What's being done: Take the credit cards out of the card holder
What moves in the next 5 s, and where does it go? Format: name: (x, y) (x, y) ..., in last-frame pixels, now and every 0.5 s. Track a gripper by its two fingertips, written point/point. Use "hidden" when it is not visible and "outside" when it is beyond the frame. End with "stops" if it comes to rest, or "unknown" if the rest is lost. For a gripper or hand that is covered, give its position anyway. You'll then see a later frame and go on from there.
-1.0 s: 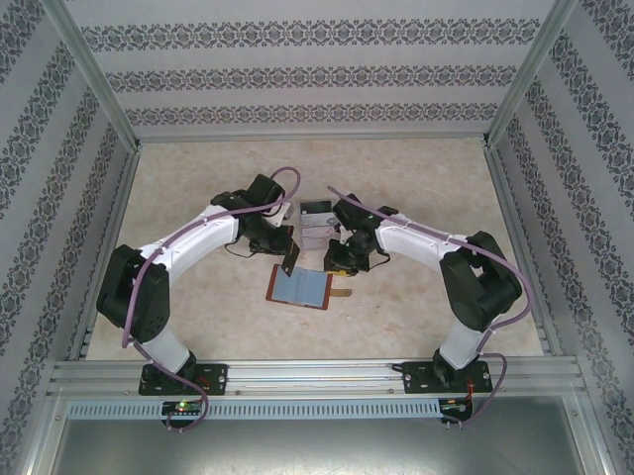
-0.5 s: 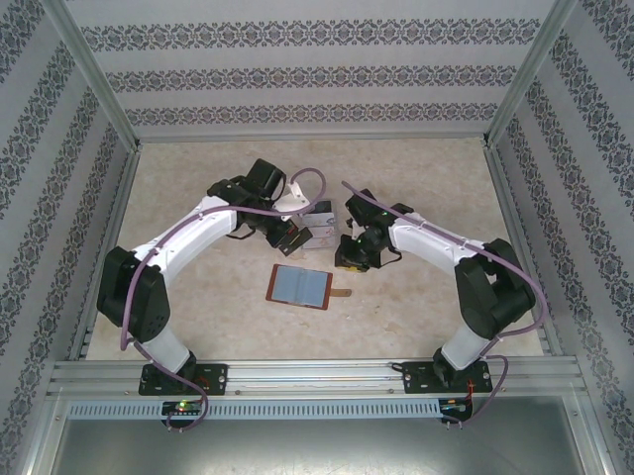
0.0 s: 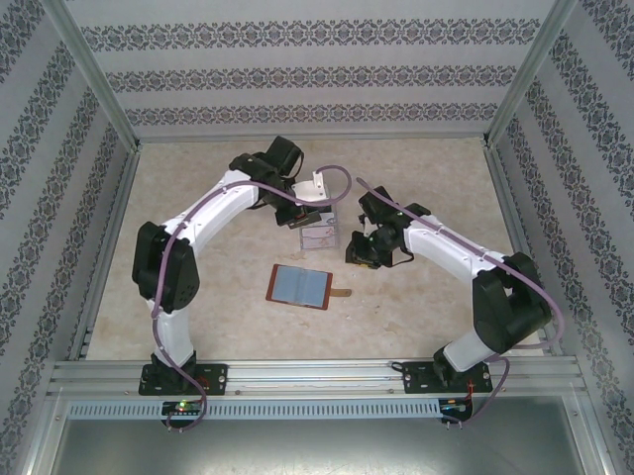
black credit card: (305, 219) (311, 206) stops
robot's left gripper: (305, 215)/(305, 215) (316, 199)/(316, 199) (318, 200)/(318, 200) (314, 202)/(315, 205) (311, 195)/(312, 200) (307, 197)/(308, 203) (283, 196)/(291, 208) (234, 209)/(262, 230) (186, 228)/(220, 233) (169, 226)/(204, 222) (169, 225)/(204, 220)
robot's right gripper: (348, 260)/(355, 262) (353, 264)/(360, 266) (354, 263)/(361, 265) (355, 264)/(362, 266) (355, 264)/(362, 266) (354, 263)/(361, 265) (343, 270)/(352, 272) (351, 254)/(380, 255) (382, 235)/(415, 233) (408, 218)/(442, 218) (411, 215)/(444, 216)

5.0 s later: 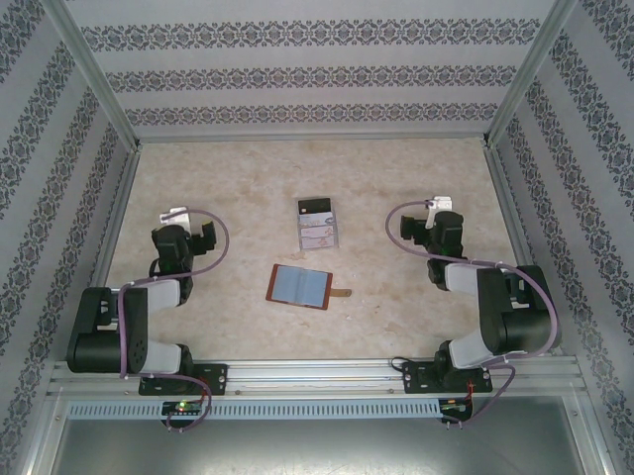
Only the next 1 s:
robot's left gripper: (169, 225)/(204, 220) (181, 225)/(215, 222) (182, 218)/(216, 215)

